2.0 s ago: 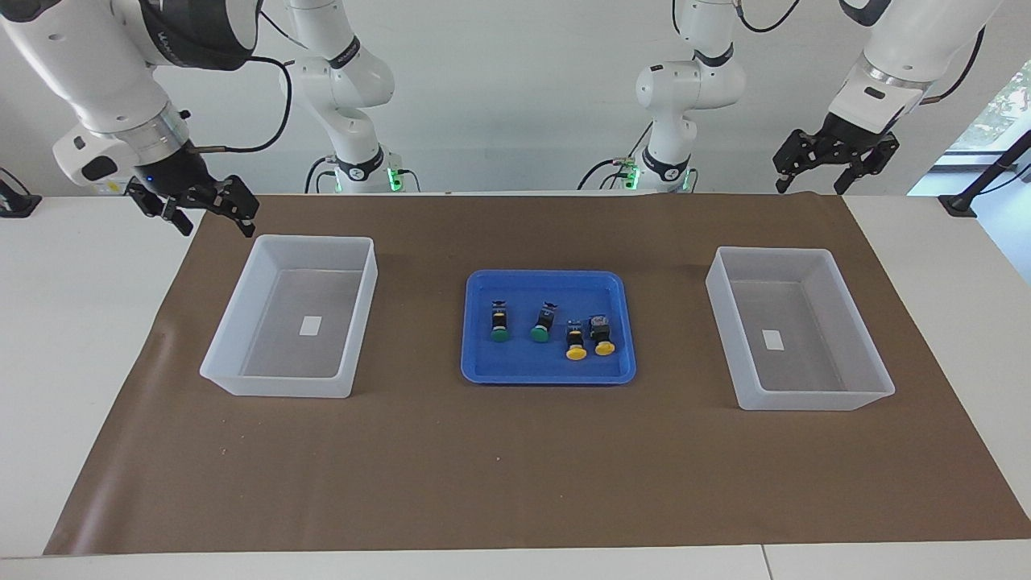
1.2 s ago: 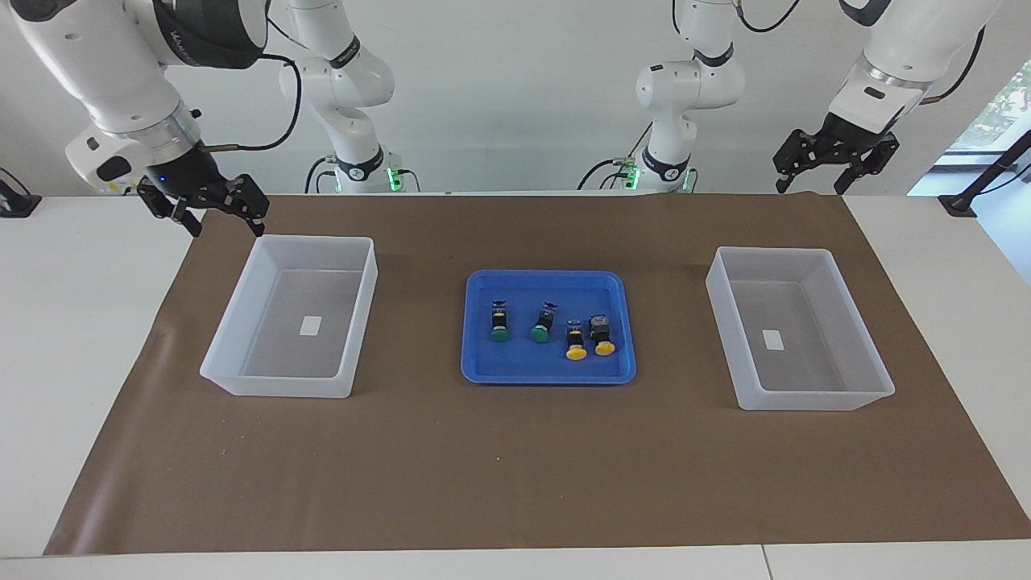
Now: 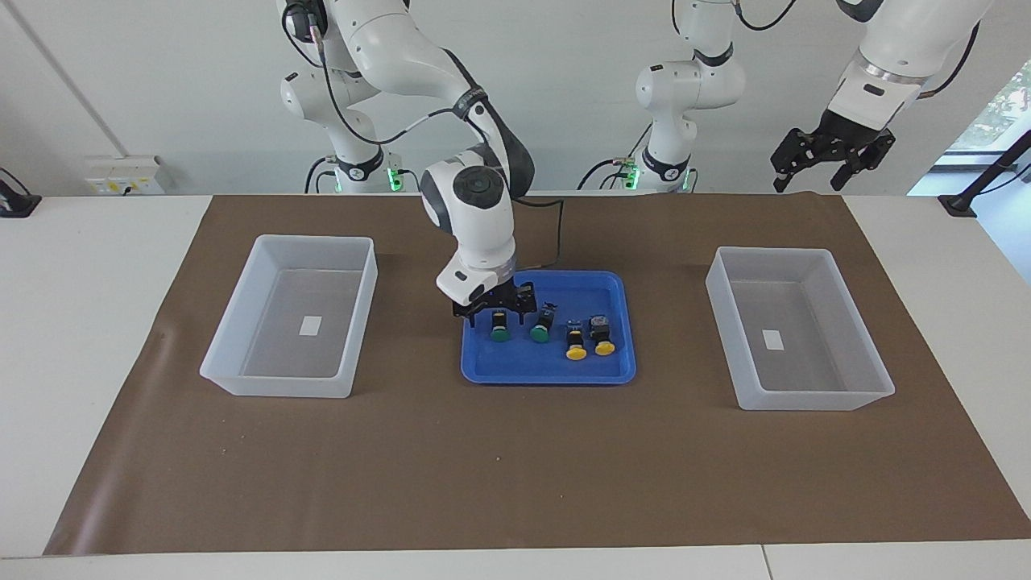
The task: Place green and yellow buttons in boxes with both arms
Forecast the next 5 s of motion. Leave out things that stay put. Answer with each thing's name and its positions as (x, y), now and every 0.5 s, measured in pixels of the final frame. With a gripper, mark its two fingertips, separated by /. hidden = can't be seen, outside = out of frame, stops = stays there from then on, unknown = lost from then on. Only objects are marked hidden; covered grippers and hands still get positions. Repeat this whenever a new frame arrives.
green push button: (499, 321) (499, 321) (490, 316) (477, 309) (344, 306) (300, 311) (304, 311) stops
robot's left gripper: (782, 188)/(835, 186) (714, 234)/(765, 233) (708, 245)/(757, 245) (687, 252)/(737, 254) (613, 311)/(655, 312) (600, 337)/(630, 338) (599, 338)/(629, 339) (593, 336)/(623, 336) (590, 333)/(620, 334) (585, 330)/(613, 331) (589, 330)/(607, 331)
robot's right gripper: (474, 324)/(519, 322) (481, 323)/(519, 321) (484, 324)/(510, 323) (486, 313)/(502, 312) (336, 304)/(354, 302) (293, 309)/(309, 308) (298, 310)/(313, 309) (281, 308)/(323, 305) (271, 286)/(322, 279) (247, 237)/(304, 228) (248, 238)/(304, 229)

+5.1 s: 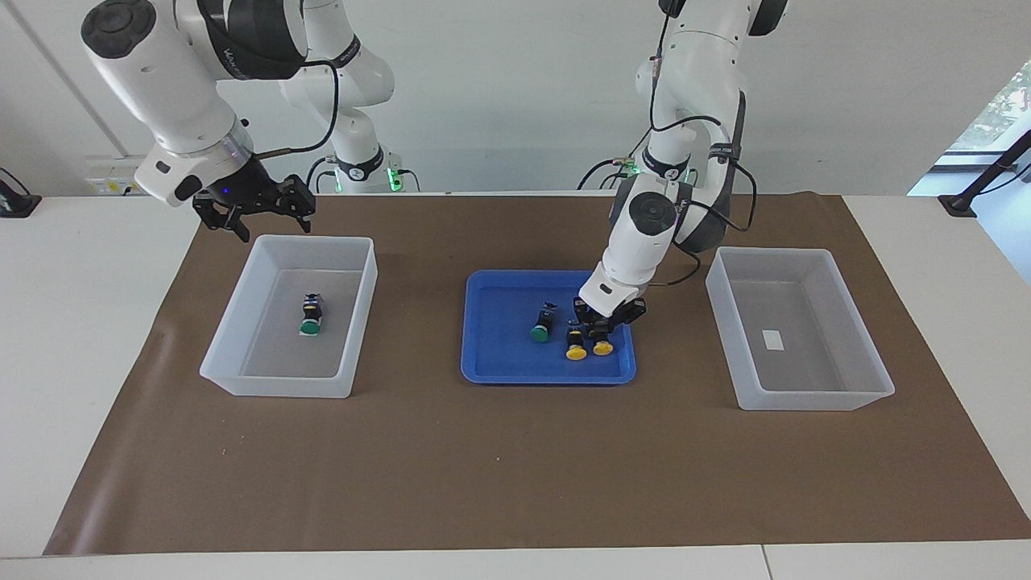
green push button: (543, 322) (543, 322) (543, 322) (543, 322) (543, 322) (543, 322) (543, 322) (538, 321) (457, 311) (323, 307) (288, 315)
yellow push button: (599, 335) (690, 314) (800, 308) (777, 326) (767, 332) stops
robot's left gripper: (589, 330)/(607, 330) (667, 283)/(687, 281) (789, 305)/(807, 305) (765, 307)/(798, 309) (774, 278)/(822, 283) (768, 278)/(816, 284) (768, 278)/(816, 284) (767, 278)/(816, 284) (756, 279)/(804, 285) (608, 296)/(654, 299) (551, 322)/(594, 323)
robot's right gripper: (248, 238)/(305, 229) (254, 241)/(311, 232) (429, 263)/(482, 261) (527, 311)/(572, 310) (527, 324)/(561, 324) (527, 327)/(558, 327) (526, 324)/(555, 324) (534, 325)/(549, 325) (467, 316)/(484, 317) (305, 298)/(323, 296) (289, 316)/(305, 314)

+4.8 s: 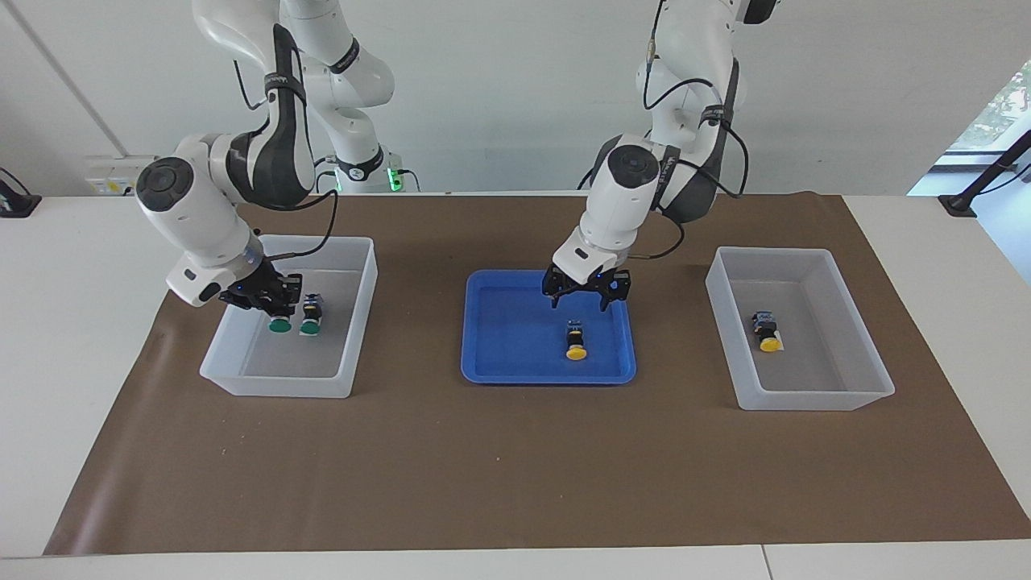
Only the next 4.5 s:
yellow push button: (575, 340) (575, 340) (575, 340) (613, 334) (786, 313) (802, 319) (791, 314) stops
robot's left gripper: (556, 306)/(600, 309) (550, 332)/(593, 333) (561, 336)/(584, 337) (581, 333)/(597, 333) (774, 304)/(791, 302) (794, 315)/(809, 315) (779, 311)/(792, 311) (789, 300)/(828, 297) (834, 246)/(886, 244) (793, 210)/(845, 209)
robot's right gripper: (275, 313)/(291, 311) (286, 314)/(306, 311) (228, 272)/(283, 265) (197, 225)/(256, 219) (201, 224)/(259, 220) (204, 230)/(261, 228) (196, 226)/(253, 224) stops

